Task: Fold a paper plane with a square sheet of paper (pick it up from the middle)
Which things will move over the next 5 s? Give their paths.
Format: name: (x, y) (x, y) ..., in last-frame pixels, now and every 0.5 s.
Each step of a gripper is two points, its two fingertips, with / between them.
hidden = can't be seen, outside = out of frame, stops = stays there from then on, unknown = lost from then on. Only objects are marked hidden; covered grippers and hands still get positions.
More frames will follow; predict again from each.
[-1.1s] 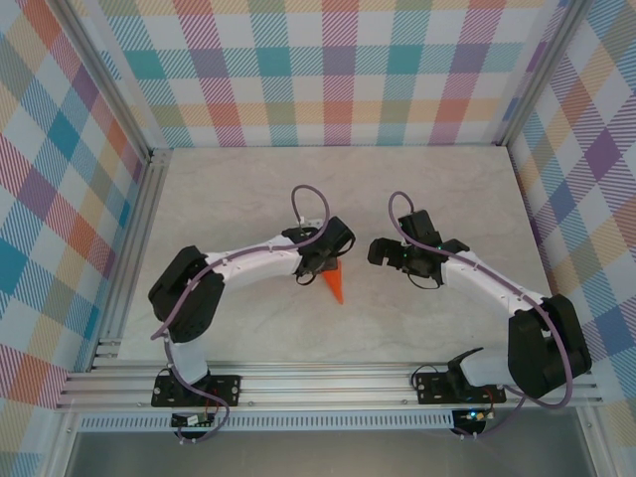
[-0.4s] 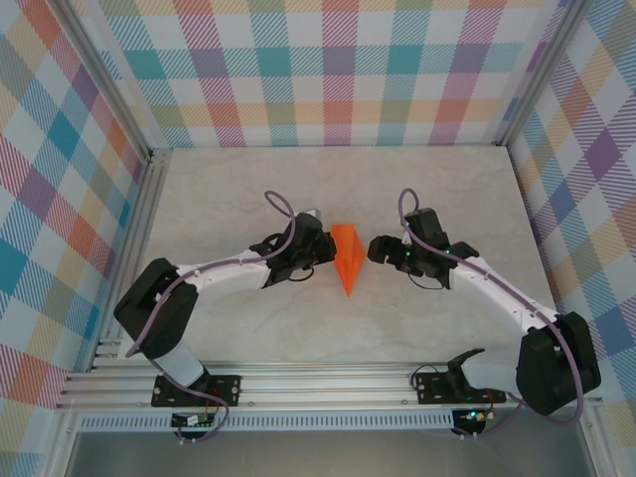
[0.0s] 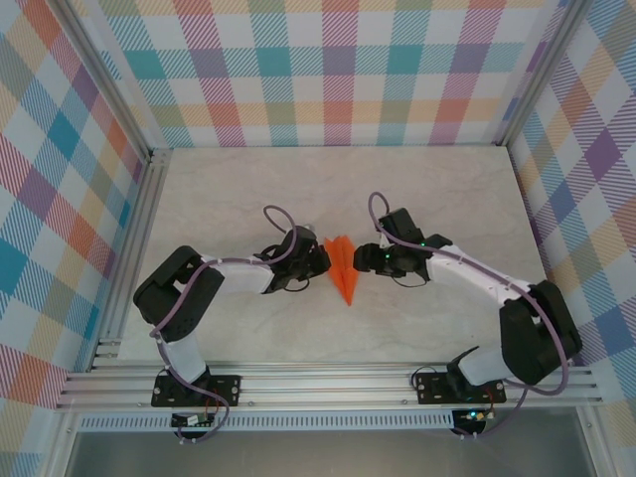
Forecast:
orange paper plane: (343, 264) (342, 264) (341, 265) (341, 266) (336, 249) (330, 228) (328, 216) (332, 218) stops
robot's left gripper: (327, 261)/(327, 261) (327, 261)/(327, 261) (327, 260)/(327, 260) (327, 260)/(327, 260) (305, 256)/(312, 253) (255, 259)/(273, 249) (228, 271)/(254, 256) (224, 273)/(251, 259) (195, 249)/(230, 233) (175, 252)/(211, 240) (193, 246)/(227, 240)
robot's right gripper: (357, 263)/(375, 266) (337, 274)/(356, 273) (339, 278)/(353, 277) (339, 279)/(348, 278) (340, 278)/(344, 277) (336, 247)/(337, 247) (332, 226)/(333, 226) (330, 232)/(338, 232) (358, 183)/(393, 186) (439, 224)/(475, 235) (432, 236)/(467, 241)

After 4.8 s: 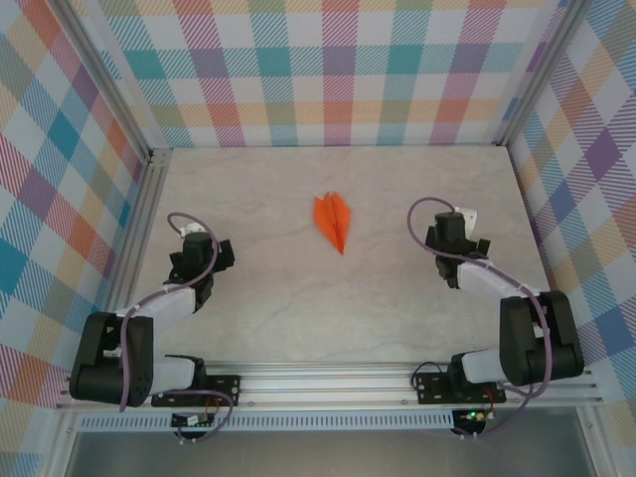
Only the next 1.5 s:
robot's left gripper: (186, 253)/(220, 245) (198, 240)/(232, 236) (200, 238)/(233, 234) (204, 235)/(237, 233)
robot's right gripper: (440, 234)/(476, 243) (423, 225)/(458, 227) stops

